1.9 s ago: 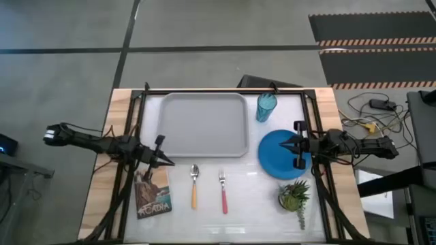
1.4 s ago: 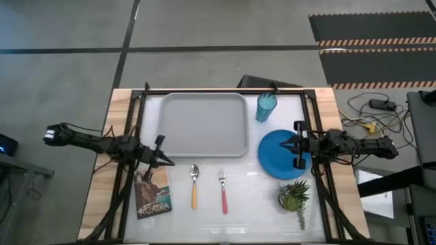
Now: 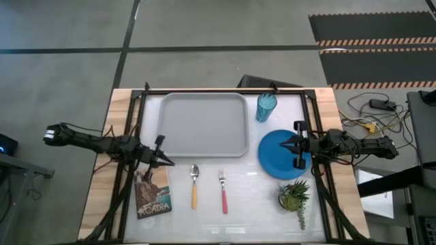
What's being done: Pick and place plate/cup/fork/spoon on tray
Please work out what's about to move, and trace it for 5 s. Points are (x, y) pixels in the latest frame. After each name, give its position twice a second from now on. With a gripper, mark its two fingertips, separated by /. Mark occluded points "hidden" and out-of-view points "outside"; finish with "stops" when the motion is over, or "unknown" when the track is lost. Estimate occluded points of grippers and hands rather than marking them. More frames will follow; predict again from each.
robot's left gripper: (175, 166)/(175, 166) (178, 153)/(178, 153) (167, 141)/(167, 141) (171, 137)/(171, 137) (197, 140)/(197, 140) (201, 171)/(201, 171) (198, 192)/(198, 192) (197, 189)/(198, 190) (190, 183)/(197, 185) (190, 184)/(194, 185) (192, 185)/(193, 185)
robot's right gripper: (276, 146)/(276, 146) (276, 146)/(276, 146) (280, 143)/(280, 143) (283, 140)/(283, 140) stops

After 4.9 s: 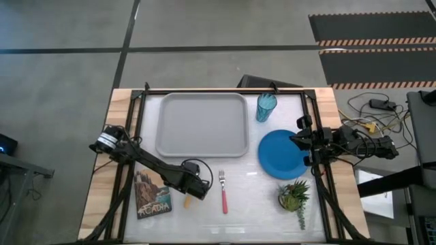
spoon with yellow handle: (192, 186) (201, 181) (209, 160) (189, 131) (176, 125) (171, 127) stops
robot's left gripper: (192, 185)/(193, 185) (203, 182)/(204, 182) (210, 157)/(211, 157) (187, 127)/(188, 127) (172, 124)/(173, 124) (172, 126)/(173, 126) (171, 126)/(173, 127) (172, 125)/(177, 126) (179, 132)/(181, 132) (174, 137)/(174, 137) (179, 138)/(179, 138)

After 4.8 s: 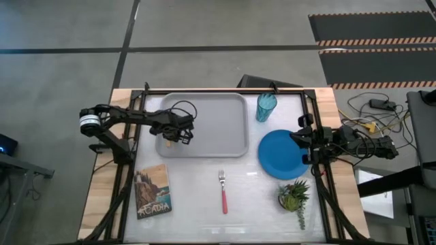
robot's left gripper: (174, 137)/(174, 137) (192, 143)/(192, 143) (213, 157)/(213, 157) (220, 155)/(220, 155) (204, 147)/(204, 147) (198, 146)/(198, 146) (197, 153)/(197, 153) (195, 160)/(195, 160) stops
robot's right gripper: (285, 136)/(285, 136) (284, 136)/(284, 136) (285, 135)/(285, 135) (275, 142)/(275, 142) (261, 154)/(261, 154) (267, 167)/(267, 167) (271, 169)/(271, 169) (266, 164)/(266, 164) (261, 168)/(264, 165) stops

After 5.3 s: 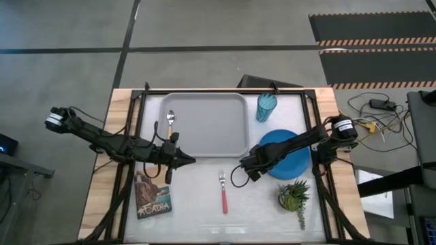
blue plate: (283, 154) (281, 154) (275, 154) (261, 157) (247, 160) (237, 146) (228, 127) (223, 126) stops
robot's right gripper: (261, 169)/(263, 168) (261, 168)/(262, 167) (259, 168)/(260, 168) (252, 168)/(252, 168) (246, 166)/(246, 166) (235, 152)/(235, 152) (225, 143)/(225, 143) (219, 140)/(219, 140) (214, 138)/(214, 138) (213, 143)/(213, 140) (213, 146)/(214, 143)

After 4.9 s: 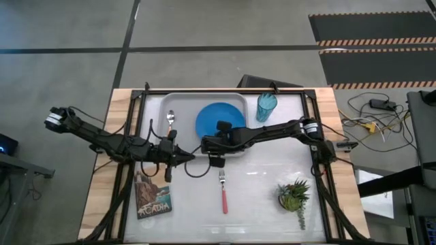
translucent teal cup: (266, 108) (266, 108) (266, 108) (266, 108) (266, 108) (266, 108) (267, 108) (266, 105) (262, 97) (249, 90) (228, 88)
robot's left gripper: (195, 157)/(195, 157) (195, 157)/(195, 157) (195, 157)/(195, 157) (195, 157)/(195, 157) (195, 157)/(195, 157) (195, 157)/(195, 157) (195, 157)/(195, 157) (194, 154)/(194, 154) (189, 150)/(189, 150) (184, 147)/(184, 147) (182, 146)/(182, 146)
robot's right gripper: (213, 145)/(213, 142) (217, 151)/(217, 149) (224, 141)/(224, 139) (245, 116)/(245, 114) (258, 98)/(261, 96) (255, 102)/(261, 98) (256, 105)/(260, 103) (257, 105)/(257, 105) (251, 97)/(251, 97) (238, 94)/(238, 94) (217, 91)/(217, 91)

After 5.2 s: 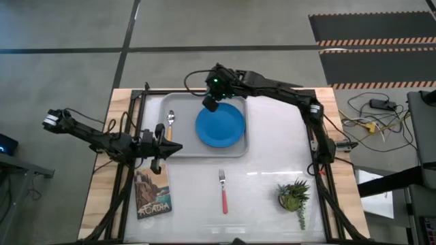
translucent teal cup: (219, 88) (208, 91) (200, 96) (196, 98) (197, 99) (196, 98) (193, 98) stops
robot's right gripper: (211, 90)/(211, 90) (203, 92)/(203, 92) (193, 96)/(193, 96) (192, 99)/(192, 99) (194, 101)/(194, 101) (192, 101)/(193, 99) (190, 100)/(192, 96) (189, 99)/(192, 93) (190, 104)/(193, 99) (194, 146)/(194, 139) (205, 176)/(205, 169)

